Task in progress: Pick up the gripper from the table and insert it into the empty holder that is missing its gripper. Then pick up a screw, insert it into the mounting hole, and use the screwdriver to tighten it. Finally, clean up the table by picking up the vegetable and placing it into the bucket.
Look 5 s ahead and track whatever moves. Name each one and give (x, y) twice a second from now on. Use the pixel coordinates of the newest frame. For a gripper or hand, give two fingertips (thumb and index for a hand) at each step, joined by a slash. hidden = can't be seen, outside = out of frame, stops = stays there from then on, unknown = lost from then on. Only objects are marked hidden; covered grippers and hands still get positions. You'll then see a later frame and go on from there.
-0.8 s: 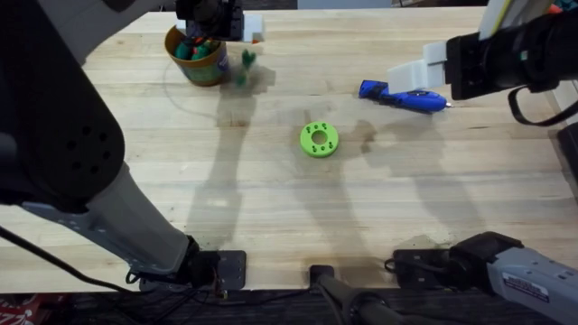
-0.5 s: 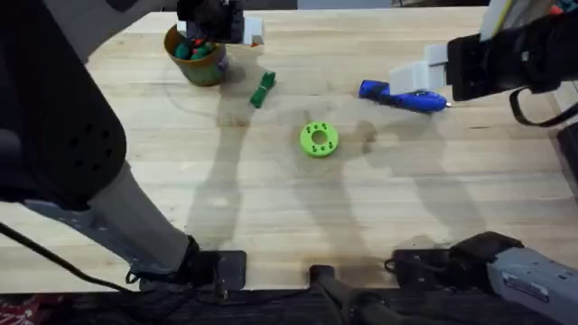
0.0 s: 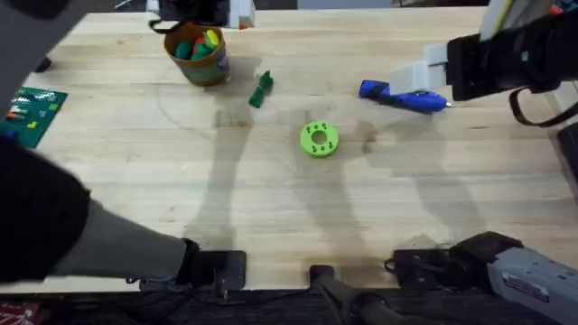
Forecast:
green toy vegetable: (261, 89) (261, 89) (261, 89) (261, 89) (260, 87) (250, 66) (164, 20) (179, 35) (178, 37) hidden hidden
left gripper: (168, 23)/(243, 27) (201, 45)/(263, 64) (223, 74)/(274, 88) (243, 96)/(281, 106) (252, 91)/(272, 97) (248, 68)/(259, 71) (163, 19)/(175, 23) (176, 33)/(189, 35) (152, 39)/(199, 38) (159, 70)/(226, 76) (160, 105)/(238, 113)
right gripper: (403, 89)/(480, 79) (403, 89)/(480, 79) (401, 89)/(478, 79) (398, 90)/(474, 79) stops

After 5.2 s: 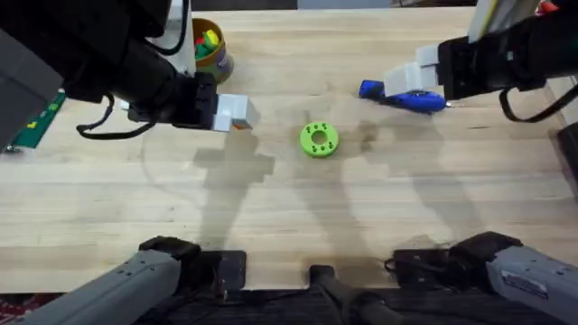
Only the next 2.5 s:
left gripper: (158, 119)/(240, 127) (158, 119)/(240, 127) (156, 120)/(238, 126) (154, 122)/(230, 125) (160, 113)/(225, 115) (166, 105)/(220, 105)
right gripper: (396, 90)/(472, 79) (396, 90)/(472, 79) (403, 93)/(480, 85) (415, 100)/(490, 93) (419, 100)/(484, 94) (424, 100)/(478, 95)
hand on the right: outside outside (384, 147)/(400, 129) (396, 110)/(431, 79) outside outside

